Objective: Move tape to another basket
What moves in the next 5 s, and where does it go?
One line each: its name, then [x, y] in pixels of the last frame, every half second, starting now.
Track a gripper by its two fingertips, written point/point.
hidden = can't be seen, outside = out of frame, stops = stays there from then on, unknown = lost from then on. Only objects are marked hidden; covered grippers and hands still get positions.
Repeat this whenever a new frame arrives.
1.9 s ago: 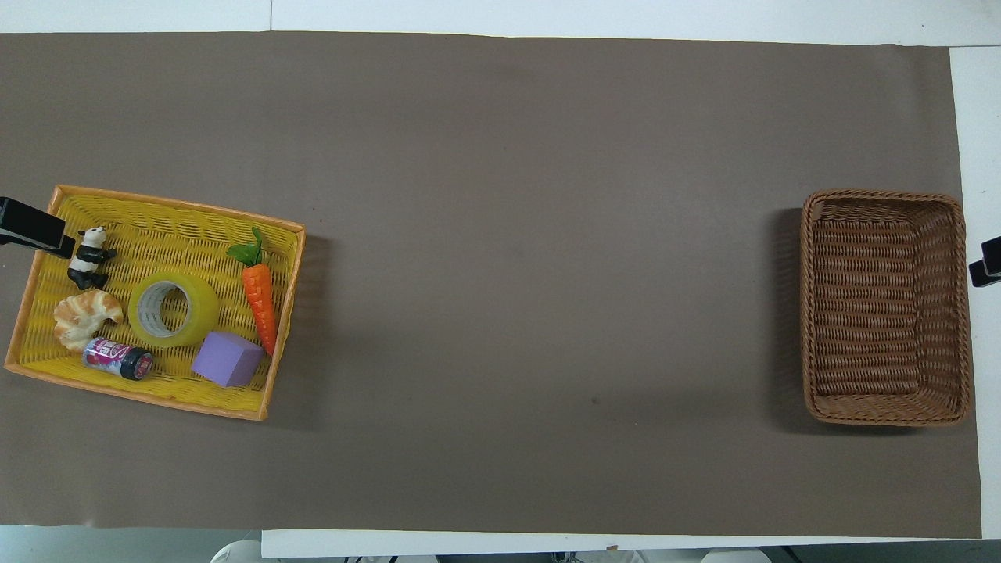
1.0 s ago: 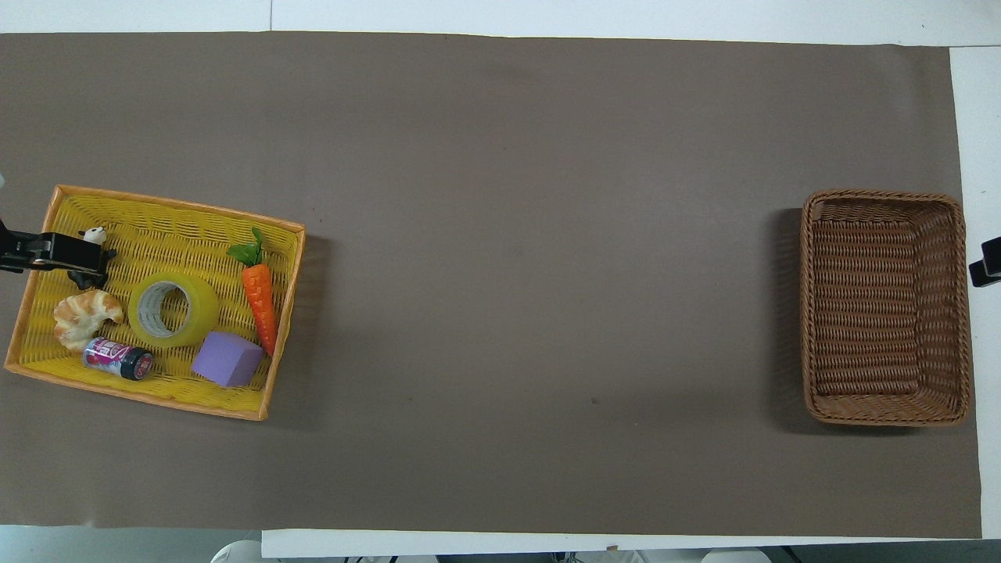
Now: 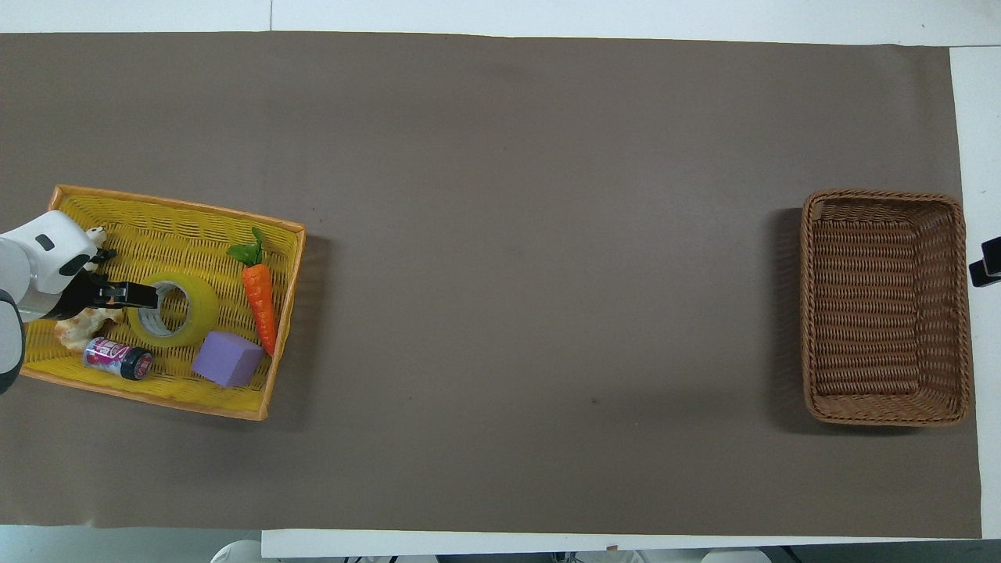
yellow tape roll: [174, 308] [174, 308] [174, 308] [174, 308] [174, 305] [171, 272] [320, 251] [453, 256] [481, 265] [485, 275] [485, 275]
robot's left gripper: [150, 300]/[94, 301] [146, 308]/[111, 308] [152, 300]/[118, 301] [163, 306]/[130, 307] [164, 308]/[143, 309] [139, 282]/[125, 282] [317, 260]/[303, 264] [455, 274]/[443, 281] [468, 285]/[455, 292] stops
robot's right gripper: outside/[974, 278] outside/[974, 278] outside/[974, 278] outside/[974, 278] outside/[974, 278] outside/[974, 278] outside/[974, 278] outside/[974, 278] outside/[945, 276] [768, 233]/[718, 238] [576, 235]/[542, 223]

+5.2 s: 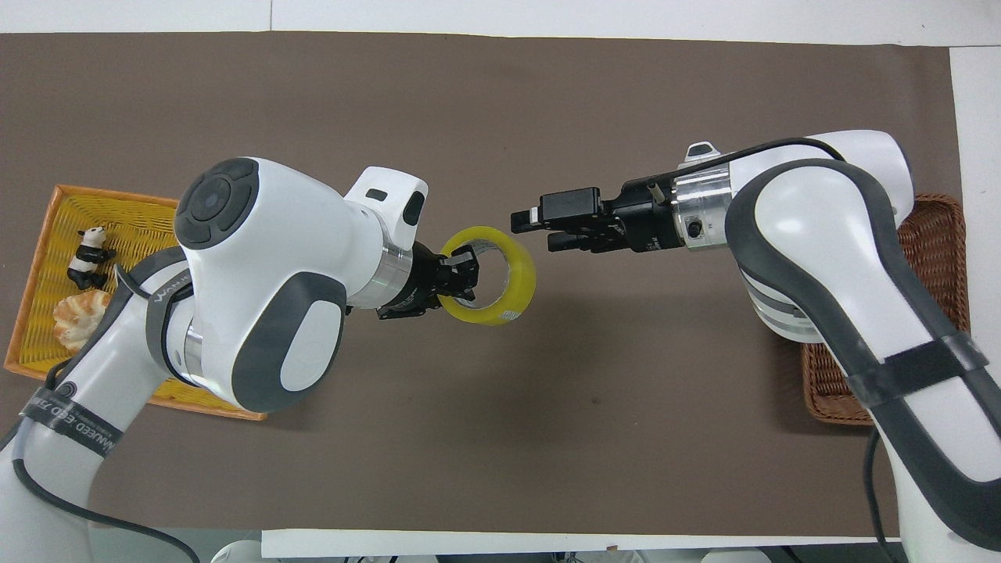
yellow tape roll: [485, 275] [485, 275] [485, 275] [485, 277] [487, 276] [505, 269] [637, 275] [834, 300] [894, 332] [875, 331] [871, 317]
robot's left gripper: [465, 291]/[452, 298] [465, 291]/[452, 298] [465, 291]/[452, 299] [466, 292]/[453, 300] [467, 287]/[450, 297] [397, 224]/[342, 264] [166, 180]/[105, 209] [86, 181]/[26, 211] [100, 183]/[39, 211] [93, 214]/[8, 226] [107, 223]/[21, 231]
robot's right gripper: [546, 241]/[514, 222] [529, 268]/[499, 244] [521, 283]/[490, 262] [513, 285]/[494, 274] [515, 286]/[497, 274] [523, 283]/[505, 273] [654, 270]/[642, 264] [866, 300]/[861, 300] [905, 346]/[904, 351] [882, 333]/[879, 339] [875, 329]/[869, 337]

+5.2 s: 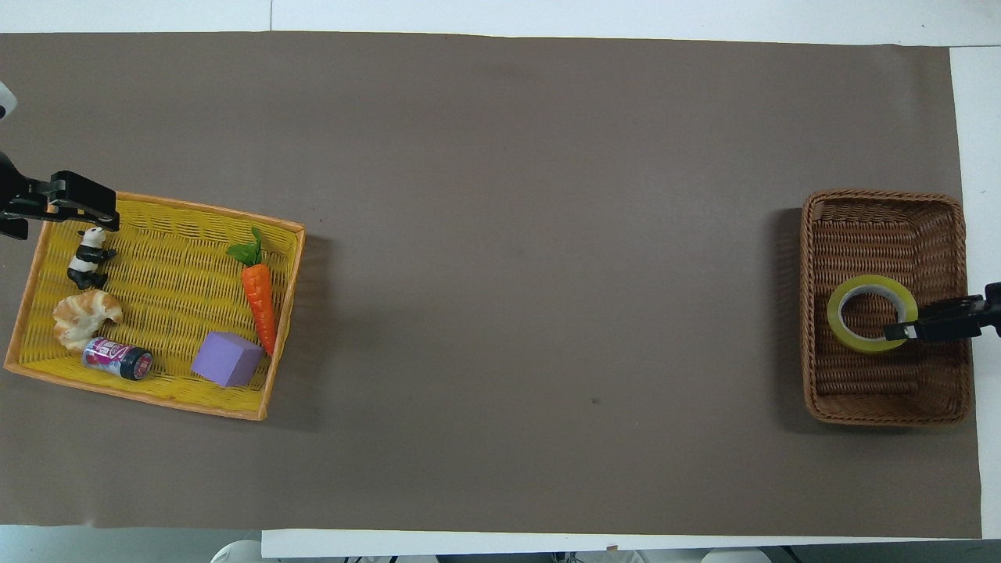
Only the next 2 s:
robot's right gripper: [880, 321]/[871, 332] [937, 273]/[909, 299] [964, 267]/[908, 289] [988, 269]/[905, 271] outside/[931, 255]

